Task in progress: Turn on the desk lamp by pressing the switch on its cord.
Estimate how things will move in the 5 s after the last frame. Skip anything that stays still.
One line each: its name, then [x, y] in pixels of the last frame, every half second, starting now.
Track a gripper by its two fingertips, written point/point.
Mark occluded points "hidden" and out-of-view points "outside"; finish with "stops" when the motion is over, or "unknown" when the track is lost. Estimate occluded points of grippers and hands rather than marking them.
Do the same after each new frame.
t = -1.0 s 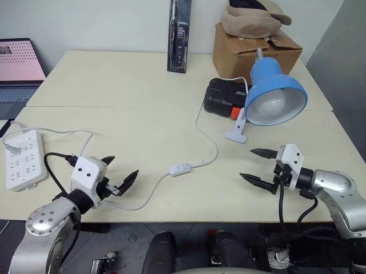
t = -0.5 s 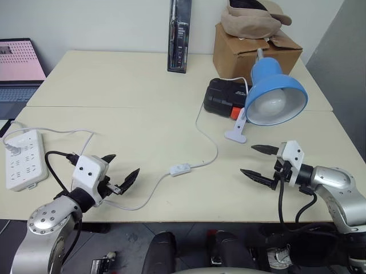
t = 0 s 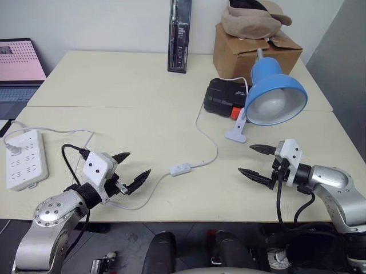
white inline cord switch: [180, 170] [180, 170] [180, 170] [181, 170] [185, 165] [190, 149] [193, 142] stops
left gripper: [130, 153]/[152, 169] [154, 159]/[166, 180] [170, 160]/[178, 182] [175, 165]/[180, 179] [178, 162]/[182, 171] [183, 149]/[189, 157] [186, 142]/[192, 150] stops
right gripper: [249, 147]/[237, 168] [245, 152]/[233, 175] [246, 160]/[232, 183] [245, 162]/[231, 184] [233, 159]/[221, 174] [203, 151]/[197, 150] [190, 146]/[186, 138] [192, 144]/[189, 136] [191, 144]/[187, 136] [192, 144]/[189, 140] [193, 146]/[191, 141]

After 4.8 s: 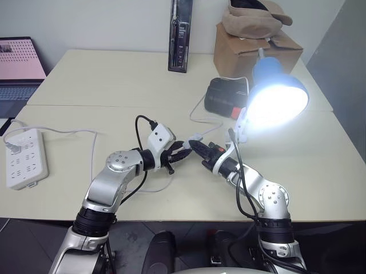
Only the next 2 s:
white inline cord switch: [193, 141] [193, 141] [194, 146] [193, 154] [193, 155]
left gripper: [186, 142]/[193, 150] [186, 141]/[193, 149] [187, 145]/[193, 154] [177, 157]/[185, 172] [141, 163]/[156, 183]
right gripper: [191, 144]/[189, 140] [196, 148]/[194, 143] [214, 150]/[205, 152] [237, 148]/[220, 166] [243, 147]/[230, 169]

